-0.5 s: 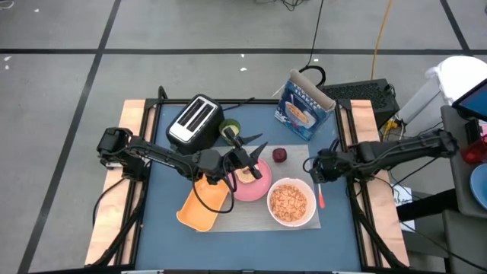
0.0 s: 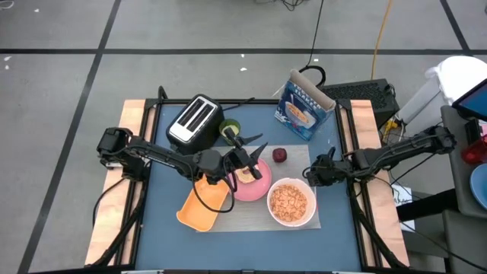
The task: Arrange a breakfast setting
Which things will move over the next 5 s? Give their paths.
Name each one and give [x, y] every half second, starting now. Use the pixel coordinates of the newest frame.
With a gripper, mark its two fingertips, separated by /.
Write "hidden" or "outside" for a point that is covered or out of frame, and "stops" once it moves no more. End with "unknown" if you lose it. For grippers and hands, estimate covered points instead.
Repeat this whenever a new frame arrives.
metal spoon with red handle: [314, 187] hidden hidden hidden [306, 186] stops
robot's left gripper: [263, 135]/[268, 142] [263, 135]/[268, 142] [263, 135]/[268, 142] [263, 135]/[268, 142] [263, 135]/[268, 142] [263, 135]/[268, 142] [263, 135]/[268, 142] [263, 135]/[268, 142] [260, 135]/[265, 143] [243, 152]/[245, 161] [221, 151]/[221, 160]
robot's right gripper: [310, 184]/[310, 184] [310, 186]/[310, 186] [307, 189]/[307, 190] [306, 189]/[307, 190] [305, 189]/[308, 189] [303, 186]/[306, 186] [302, 183]/[304, 184] [301, 174]/[302, 174] [307, 164]/[305, 163] [318, 162]/[316, 161] [327, 163]/[327, 163]

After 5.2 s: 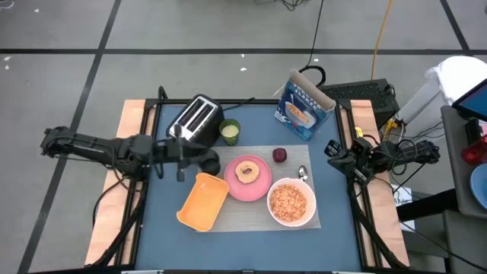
robot's left gripper: [209, 148]/[210, 156] [188, 142]/[189, 150] [179, 143]/[180, 151] [185, 149]/[185, 157] stops
robot's right gripper: [328, 163]/[328, 163] [328, 162]/[328, 162] [328, 162]/[328, 162] [328, 163]/[328, 162] [328, 163]/[328, 162] [319, 167]/[319, 167] [312, 170]/[312, 169] [307, 172]/[307, 172] [304, 161]/[304, 161] [301, 165]/[301, 165] [301, 165]/[301, 165]

